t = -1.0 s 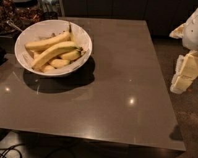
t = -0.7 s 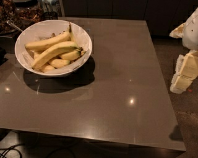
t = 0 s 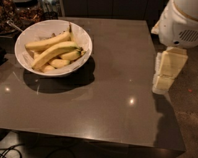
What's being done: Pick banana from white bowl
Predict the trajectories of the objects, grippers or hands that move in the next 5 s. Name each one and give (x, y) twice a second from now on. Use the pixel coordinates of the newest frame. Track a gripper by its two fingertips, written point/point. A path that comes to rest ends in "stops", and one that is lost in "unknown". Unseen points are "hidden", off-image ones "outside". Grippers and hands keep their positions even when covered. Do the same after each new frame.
robot gripper: (158, 92)/(152, 32) (145, 90)/(136, 26) (131, 83)/(125, 19) (105, 73)/(102, 14) (91, 68)/(89, 13) (80, 61)/(80, 12) (67, 56)/(69, 14) (60, 55)/(64, 20) (57, 53)/(62, 25) (55, 52)/(62, 29) (54, 53)/(62, 33)

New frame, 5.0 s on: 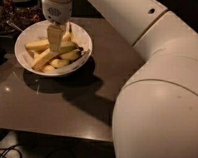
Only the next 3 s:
yellow banana with green stem: (54, 52) (54, 52) (54, 52) (54, 52) (54, 53) (54, 50) (54, 48)
robot gripper: (54, 53)/(62, 33) (58, 57)/(65, 38) (60, 58)/(67, 41) (62, 58)/(68, 43) (64, 58)/(69, 44) (65, 54)/(69, 41) (65, 50)/(69, 38)

